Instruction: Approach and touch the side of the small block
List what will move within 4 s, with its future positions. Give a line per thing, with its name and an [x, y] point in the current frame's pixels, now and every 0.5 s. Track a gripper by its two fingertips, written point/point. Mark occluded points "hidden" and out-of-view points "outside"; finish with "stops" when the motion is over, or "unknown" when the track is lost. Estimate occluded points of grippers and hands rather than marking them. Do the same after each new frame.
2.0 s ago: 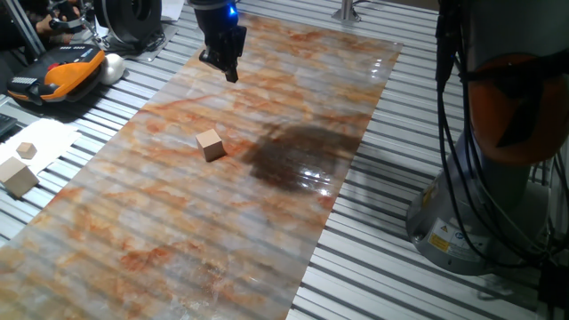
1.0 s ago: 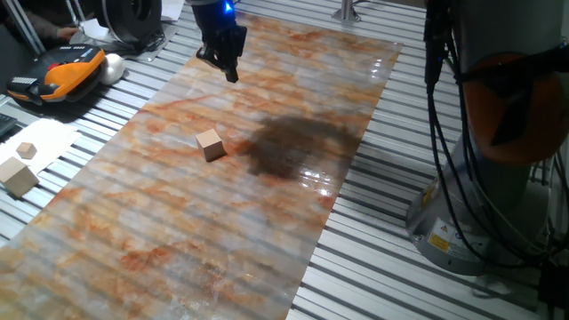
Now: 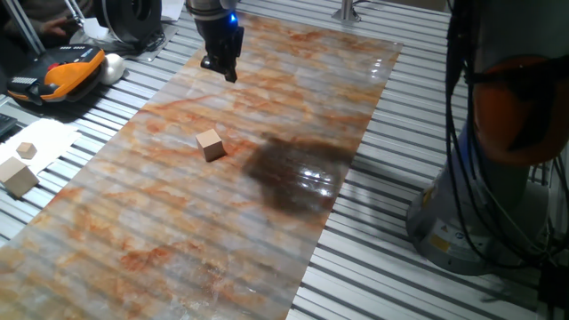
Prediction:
gripper: [232, 80]/[232, 80] [225, 87]/[225, 87] [229, 99]/[229, 99] [229, 118]/[229, 118] [225, 127]/[225, 127] [224, 134]/[224, 134] [223, 138]/[223, 138] [220, 138]/[220, 138] [220, 122]/[220, 122]

